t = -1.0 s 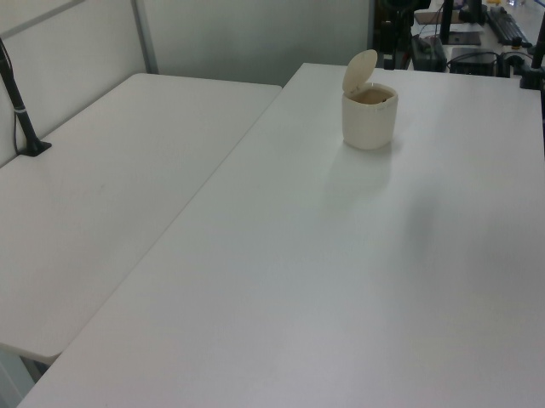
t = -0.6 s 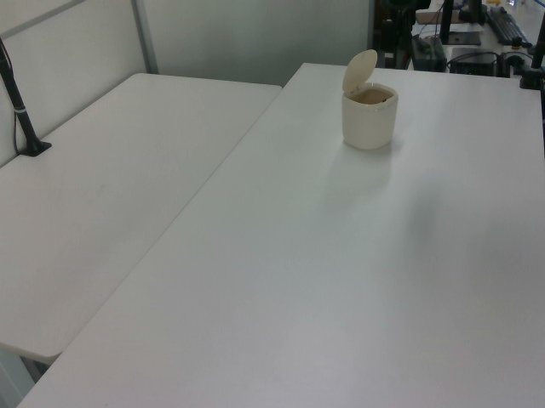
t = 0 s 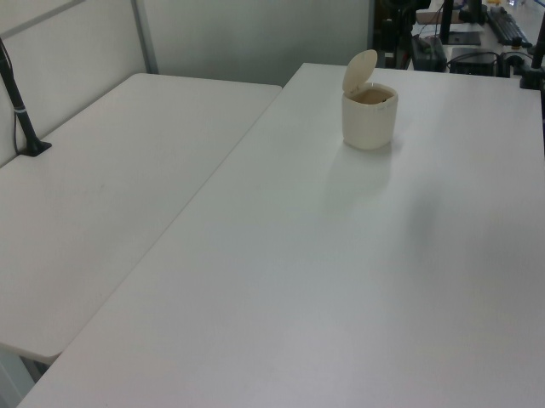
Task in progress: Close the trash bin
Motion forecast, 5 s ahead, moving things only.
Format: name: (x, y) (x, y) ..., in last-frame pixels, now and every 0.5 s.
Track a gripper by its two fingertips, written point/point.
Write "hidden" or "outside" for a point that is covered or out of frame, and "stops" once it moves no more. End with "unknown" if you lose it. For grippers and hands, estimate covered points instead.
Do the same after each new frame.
gripper: (403, 50)/(390, 67) (403, 51)/(392, 67) (401, 55)/(393, 68) (397, 63)/(396, 65) (398, 64)/(396, 66) (399, 65)/(398, 67) (399, 69)/(397, 70) (397, 72)/(396, 74) (397, 79)/(395, 81) (393, 81)/(392, 83) (377, 60)/(375, 62)

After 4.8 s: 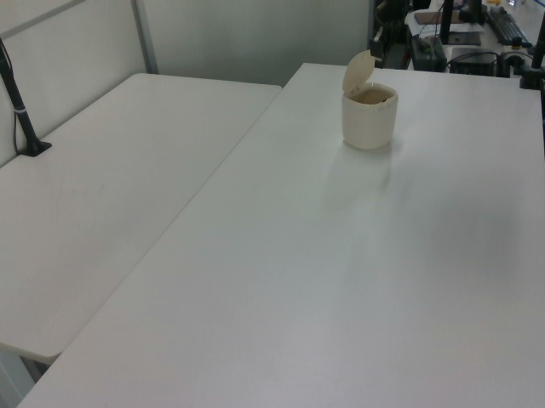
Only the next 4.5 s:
cream trash bin lid: (359, 71) (359, 71) (359, 71) (365, 77) (369, 90) stops
gripper: (380, 67)/(379, 69) (362, 37)/(360, 38) (354, 43)/(352, 45) (364, 64)/(363, 66) (375, 86)/(373, 87) (375, 95)/(373, 97) (370, 84)/(369, 87) (377, 82)/(375, 84) (387, 79)/(383, 85) (392, 68)/(381, 87)

